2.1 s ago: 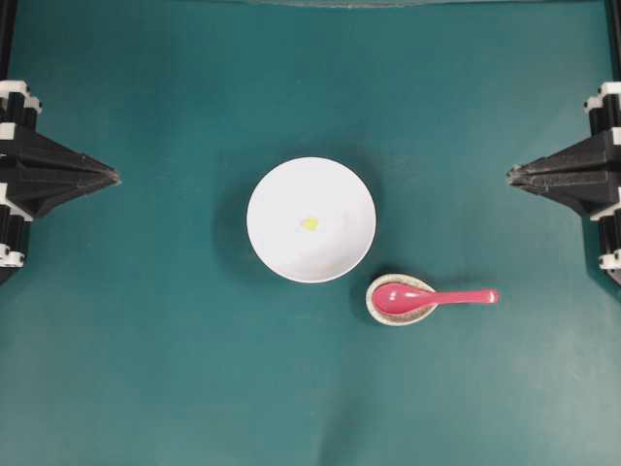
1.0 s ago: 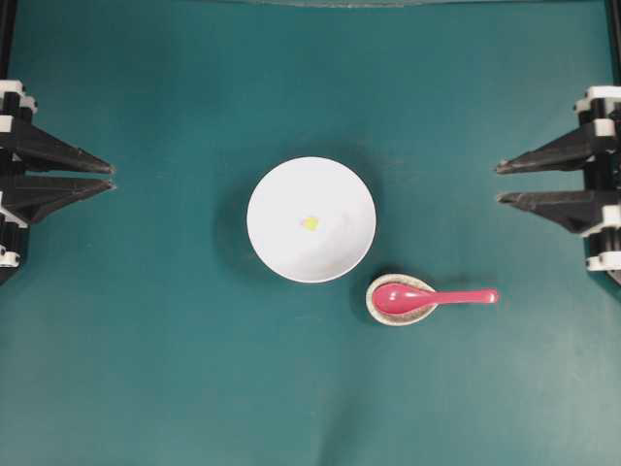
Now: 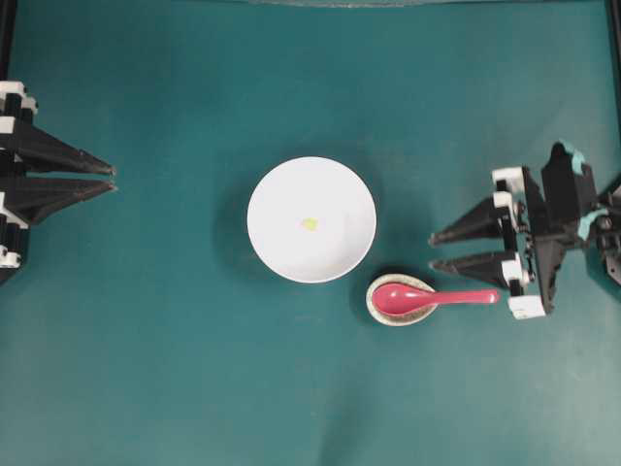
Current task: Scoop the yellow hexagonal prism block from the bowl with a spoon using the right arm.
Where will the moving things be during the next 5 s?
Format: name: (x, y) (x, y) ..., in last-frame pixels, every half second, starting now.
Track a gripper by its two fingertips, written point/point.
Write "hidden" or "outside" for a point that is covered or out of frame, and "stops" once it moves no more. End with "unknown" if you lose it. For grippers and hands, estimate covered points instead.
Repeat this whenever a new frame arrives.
pink soup spoon: (431, 298) (431, 298) (431, 298) (431, 298) (431, 298) (431, 298) (431, 298) (430, 298) (429, 299) (418, 268) (402, 223)
robot's right gripper: (442, 278)/(438, 229) (449, 304)/(445, 257) (445, 317)/(442, 271) (450, 316)/(447, 270) (453, 318)/(449, 272) (454, 319)/(450, 273) (454, 320)/(449, 275) (454, 319)/(449, 275) (451, 315)/(448, 281) (446, 302)/(442, 265) (430, 240)/(430, 203)

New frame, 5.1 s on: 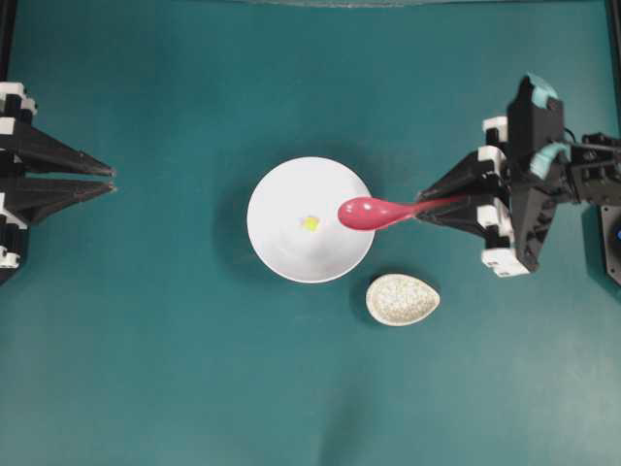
pink soup spoon: (398, 210) (372, 214) (357, 216) (356, 210) (359, 214) (359, 218) (352, 219) (346, 219) (334, 215) (321, 211) (312, 208)
yellow hexagonal block: (310, 223) (310, 223) (310, 223) (310, 223) (311, 223) (311, 223) (308, 223) (305, 222) (293, 218) (280, 213) (272, 210)
robot's right gripper: (423, 224)/(425, 188) (397, 225)/(398, 190) (377, 224)/(381, 191) (372, 219)/(379, 186) (373, 226)/(380, 195) (374, 229)/(381, 198) (373, 232)/(381, 201) (364, 231)/(371, 200) (344, 226)/(352, 195) (328, 219)/(337, 188) (321, 216)/(330, 185)

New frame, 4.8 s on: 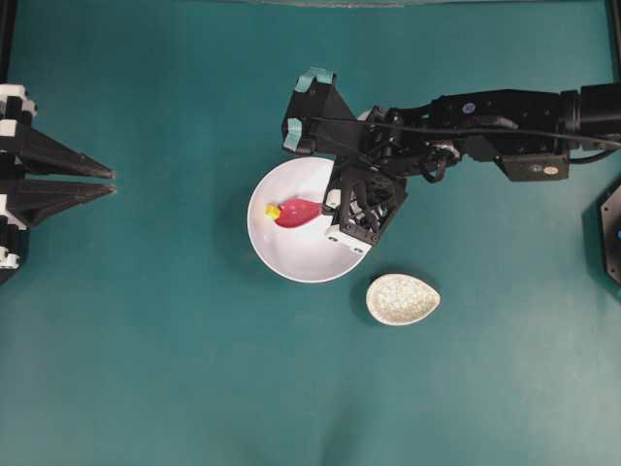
pink soup spoon: (313, 209) (309, 207) (305, 206) (309, 202) (313, 199) (325, 185) (340, 183) (347, 182) (353, 181) (358, 181) (358, 182)
yellow hexagonal block: (273, 211) (272, 210) (272, 210) (275, 206) (277, 202) (285, 188) (296, 184) (303, 184) (310, 183) stops
robot's right gripper: (323, 216)/(332, 186) (314, 213)/(323, 182) (311, 212)/(321, 181) (314, 210)/(323, 178) (324, 206)/(333, 173) (341, 195)/(349, 161) (361, 198)/(366, 161) (369, 194)/(373, 156) (382, 200)/(385, 161) stops

